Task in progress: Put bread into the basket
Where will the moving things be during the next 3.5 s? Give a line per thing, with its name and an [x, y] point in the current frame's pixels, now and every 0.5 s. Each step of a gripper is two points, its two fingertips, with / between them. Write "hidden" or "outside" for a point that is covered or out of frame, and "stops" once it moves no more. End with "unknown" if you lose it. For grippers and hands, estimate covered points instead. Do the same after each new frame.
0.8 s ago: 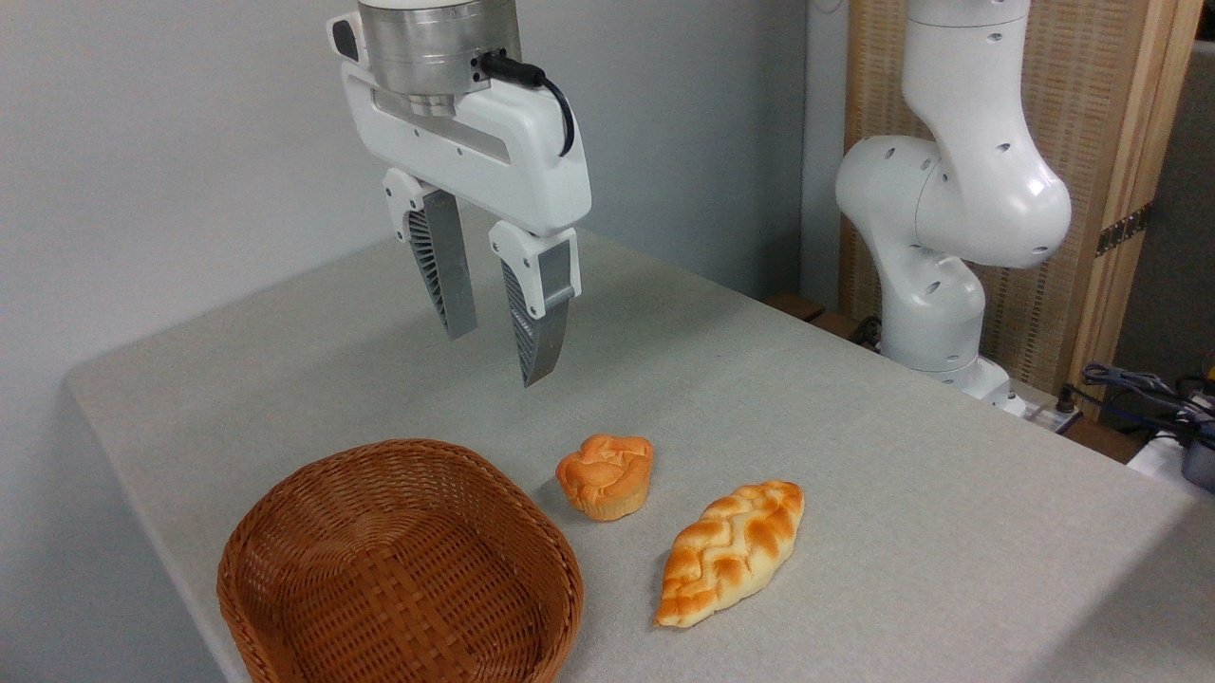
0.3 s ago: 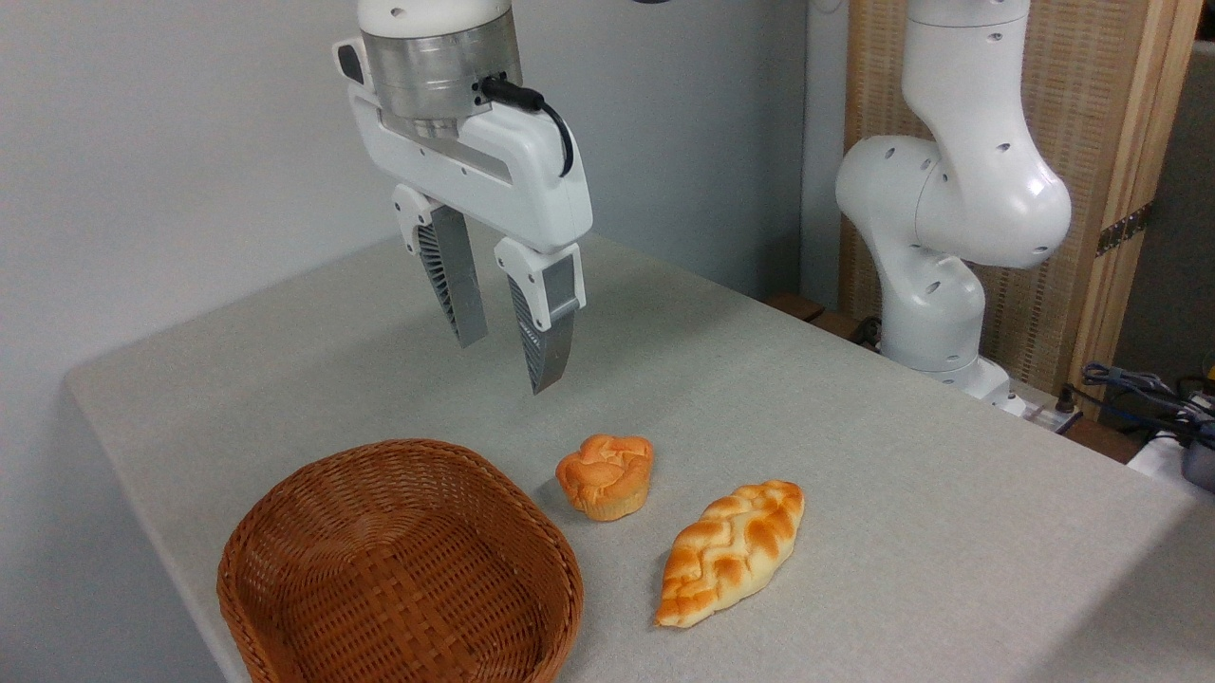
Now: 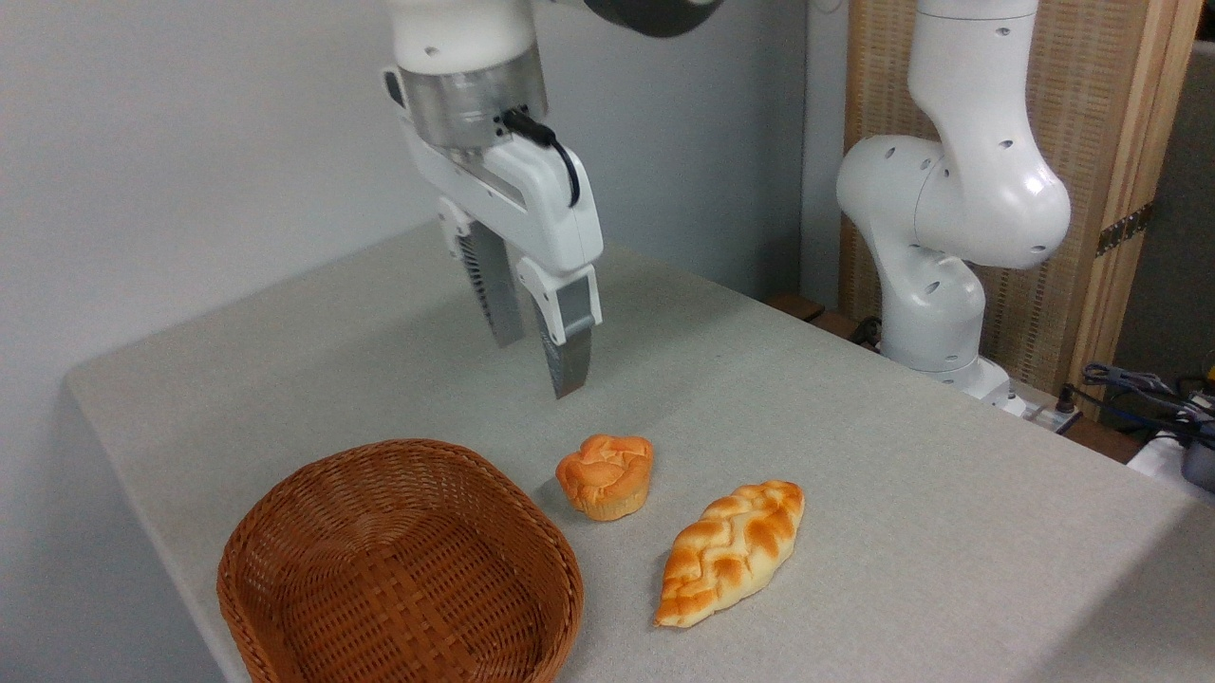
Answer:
small round orange bread roll: [606, 476] [606, 476] [606, 476] [606, 476] [566, 419] [444, 457] [382, 507] [420, 567]
white robot gripper with gray fingers: [509, 341]/[570, 393] [583, 412]/[625, 463] [594, 453]/[628, 501] [596, 465]/[621, 490] [556, 404]/[579, 429] [435, 436]/[467, 463] [372, 484]/[406, 514] [355, 472]/[412, 520]

